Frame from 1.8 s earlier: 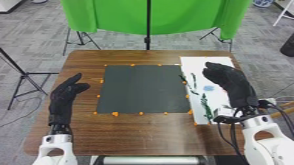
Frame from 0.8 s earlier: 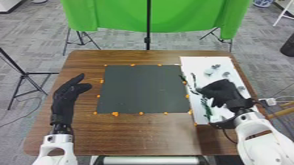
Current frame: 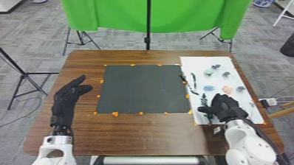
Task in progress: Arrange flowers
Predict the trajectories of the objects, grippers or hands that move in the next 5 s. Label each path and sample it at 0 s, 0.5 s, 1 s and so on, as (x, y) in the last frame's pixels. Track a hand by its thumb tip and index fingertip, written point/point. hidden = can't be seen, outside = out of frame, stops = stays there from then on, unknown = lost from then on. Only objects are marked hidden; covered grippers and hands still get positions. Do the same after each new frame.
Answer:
green leafy sprig: (206, 107) (204, 100) (201, 93) (150, 91) (119, 94) (121, 100) stops
left robot hand: (92, 88)/(84, 77) (88, 88)/(80, 78) (85, 89)/(76, 79) (82, 91)/(73, 80) (82, 90)/(73, 80) (85, 88)/(77, 78) (87, 88)/(79, 78) (86, 89)/(79, 78) stops
right robot hand: (198, 109)/(213, 101) (198, 101)/(209, 93) (198, 93)/(205, 86) (146, 88)/(153, 83) (116, 88)/(123, 84) (117, 93)/(124, 89) (116, 95)/(124, 90) (117, 89)/(125, 89) (124, 96)/(127, 89) (120, 98)/(125, 89) (116, 97)/(122, 91)

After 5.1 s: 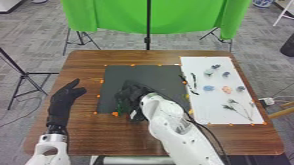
thin branched sprig with buds: (240, 109) (240, 109) (240, 109) (239, 107) (237, 98) (175, 78) (145, 94) (142, 102) (142, 102) (142, 101) (140, 102)
left robot hand: (85, 90)/(79, 80) (85, 90)/(78, 80) (85, 90)/(78, 80) (86, 91)/(79, 81) (87, 92)/(79, 82) (89, 92)/(82, 81) (90, 92)/(84, 81) (92, 91)/(85, 80) stops
right robot hand: (116, 96)/(121, 92) (194, 78)/(205, 70) (233, 93)/(246, 88) (235, 107)/(245, 102) (232, 98)/(240, 93) (172, 78)/(179, 72) (145, 92)/(151, 86) (140, 94)/(148, 89) (149, 90)/(156, 87) (151, 100)/(158, 96) (144, 103)/(152, 99)

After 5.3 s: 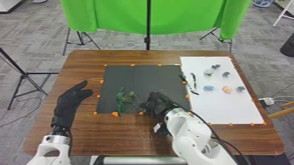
dark forked sprig: (190, 84) (190, 84) (190, 84) (190, 84) (190, 84) (190, 84) (189, 83) (183, 85) (172, 98) (169, 99) (166, 100)
right robot hand: (140, 105)/(148, 100) (142, 105)/(152, 99) (167, 88)/(179, 82) (186, 76)/(200, 70) (182, 80)/(194, 74) (184, 80)/(187, 73) (184, 81)/(188, 74) (177, 84)/(181, 77) (167, 96)/(173, 90) (166, 96)/(173, 90) (180, 91)/(188, 84)

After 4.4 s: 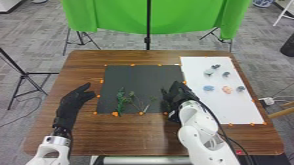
dark forked sprig: (170, 99) (167, 99) (164, 100) (162, 100) (162, 100) (162, 100) (162, 100) hidden hidden hidden hidden
light blue flower: (209, 88) (209, 88) (209, 88) (209, 88) hidden hidden hidden hidden hidden (109, 100) (110, 100)
left robot hand: (96, 94)/(90, 84) (96, 94)/(90, 84) (96, 94)/(90, 84) (96, 94)/(91, 84) (96, 94)/(91, 84) (93, 93)/(87, 83) (74, 91)/(65, 82) (71, 92)/(59, 83) (74, 91)/(63, 81) (76, 90)/(65, 80) (78, 90)/(67, 80)
right robot hand: (164, 97)/(170, 91) (178, 92)/(185, 85) (192, 87)/(201, 79) (203, 83)/(213, 75) (203, 88)/(210, 81) (199, 89)/(203, 82) (176, 74)/(179, 68) (110, 79)/(106, 72) (101, 93)/(95, 85) (107, 98)/(101, 90) (108, 84)/(106, 77)

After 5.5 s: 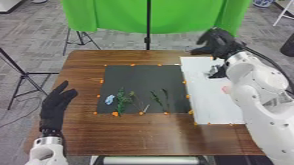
peach flower: (227, 90) (227, 90) hidden hidden hidden hidden hidden hidden (121, 83) (123, 69) (124, 56)
left robot hand: (77, 92)/(67, 82) (79, 94)/(71, 83) (81, 94)/(72, 83) (82, 94)/(73, 84) (82, 93)/(73, 83) (83, 90)/(72, 80) (83, 89)/(72, 79) (82, 89)/(72, 79) (82, 89)/(72, 79) (82, 91)/(72, 80) (83, 92)/(73, 82)
right robot hand: (191, 52)/(198, 43) (217, 87)/(227, 80) (226, 92)/(231, 86) (203, 80)/(205, 74) (150, 51)/(147, 45) (121, 81)/(115, 73) (116, 80)/(111, 72) (119, 84)/(115, 77) (121, 84)/(118, 77) (121, 67)/(120, 59) (121, 51)/(122, 42)

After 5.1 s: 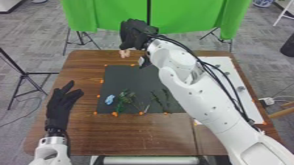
peach flower: (124, 53) (127, 73) (127, 81) (127, 82) (127, 83) (126, 84) (125, 84) (123, 85) stops
right robot hand: (121, 47)/(122, 38) (125, 69)/(123, 60) (126, 77)/(125, 68) (126, 79)/(124, 70) (126, 80)/(123, 71) (127, 77)/(125, 69) (133, 59)/(134, 52) (140, 41)/(144, 35) (184, 36)/(192, 29) (241, 57)/(254, 50) (240, 77)/(252, 70)

